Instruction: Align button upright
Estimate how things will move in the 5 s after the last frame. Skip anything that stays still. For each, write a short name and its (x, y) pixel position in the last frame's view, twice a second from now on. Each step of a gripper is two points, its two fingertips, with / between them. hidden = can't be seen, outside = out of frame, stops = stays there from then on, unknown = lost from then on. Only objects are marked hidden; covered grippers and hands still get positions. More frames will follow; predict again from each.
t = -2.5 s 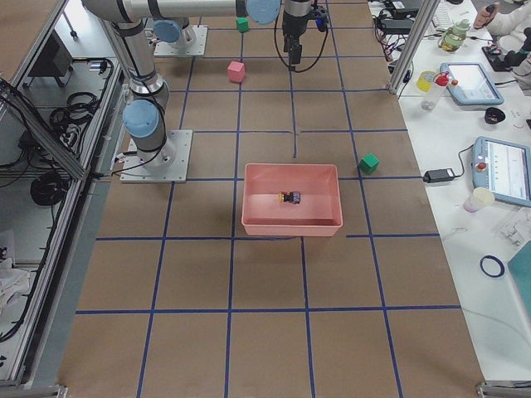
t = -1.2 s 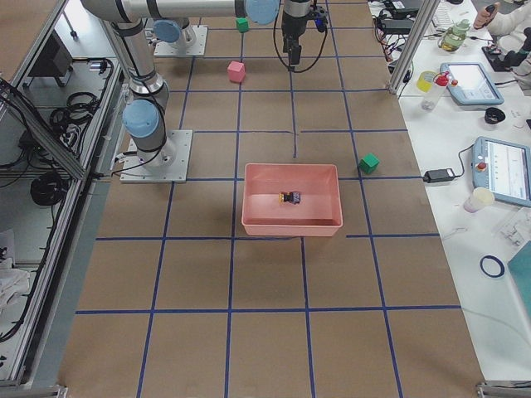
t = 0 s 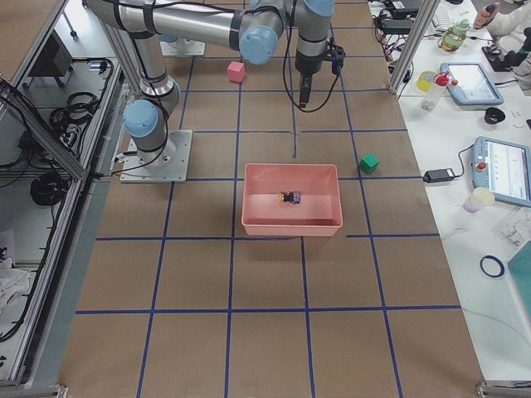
yellow-capped push button: (290, 197) (290, 197) (290, 197) (290, 197) (290, 197) (290, 197) (290, 197) (291, 195) (294, 190) (301, 171) (310, 133)
robot's right gripper: (305, 89)/(303, 108) (312, 132)/(308, 153) (310, 158)/(306, 178) (300, 175)/(295, 194) (295, 184)/(291, 203) (294, 186)/(289, 206) (294, 187)/(289, 206) (293, 191)/(290, 205) (296, 188)/(294, 196) (306, 168)/(305, 177) (320, 129)/(320, 136)

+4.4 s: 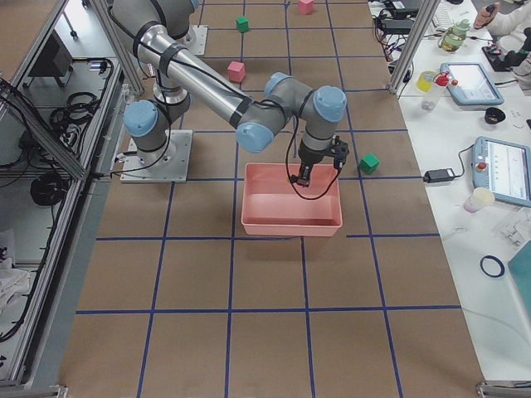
yellow-capped push button: (300, 180) (308, 142) (316, 104) (316, 90) (314, 82) stops
robot's left gripper: outside outside outside outside outside outside outside outside/(296, 10) (289, 20)/(288, 32) (290, 27)/(289, 38) (288, 37)/(287, 48)
robot's right gripper: (303, 174)/(301, 182) (318, 137)/(318, 145) (322, 103)/(323, 109) (316, 82)/(318, 88) (315, 77)/(317, 83) (315, 77)/(317, 83) (314, 75)/(316, 83) (310, 64)/(314, 79) (313, 70)/(319, 85) (306, 73)/(314, 89) (305, 71)/(312, 87)

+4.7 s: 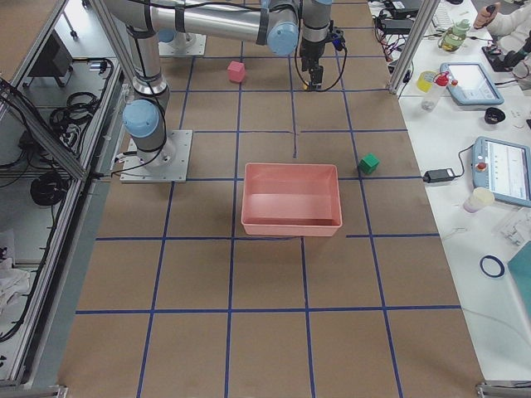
yellow-capped push button: (313, 85) (313, 85) (313, 85) (313, 85) (313, 85) (313, 85) (313, 85) (313, 85) (308, 82) (299, 77) (292, 74)
robot's left gripper: (288, 30)/(287, 41) (289, 41)/(288, 52) (291, 55)/(291, 64) (295, 67)/(295, 78) (303, 78)/(304, 90) (308, 79)/(309, 90) (309, 79)/(311, 89) (310, 82)/(311, 88) (312, 79)/(312, 84) (310, 71)/(310, 77) (293, 70)/(293, 75)
robot's right gripper: (305, 72)/(313, 89) (305, 71)/(312, 87) (304, 70)/(312, 87) (299, 67)/(307, 83) (296, 66)/(303, 83) (294, 61)/(300, 78) (293, 59)/(298, 75) (293, 58)/(297, 75) (294, 57)/(297, 74) (291, 61)/(294, 77) (288, 64)/(291, 81)

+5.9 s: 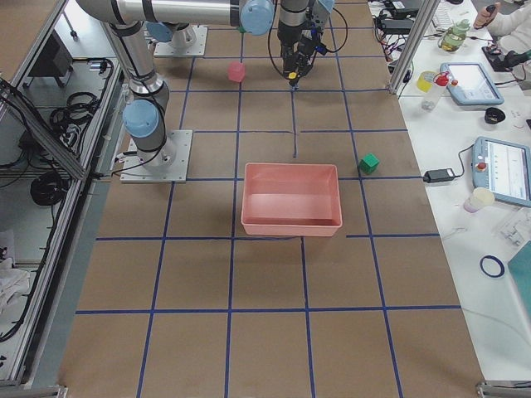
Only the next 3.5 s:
robot's left gripper: (291, 77)/(296, 81) (289, 78)/(297, 84) (291, 62)/(301, 71) (289, 25)/(291, 36) outside/(286, 1) outside outside outside

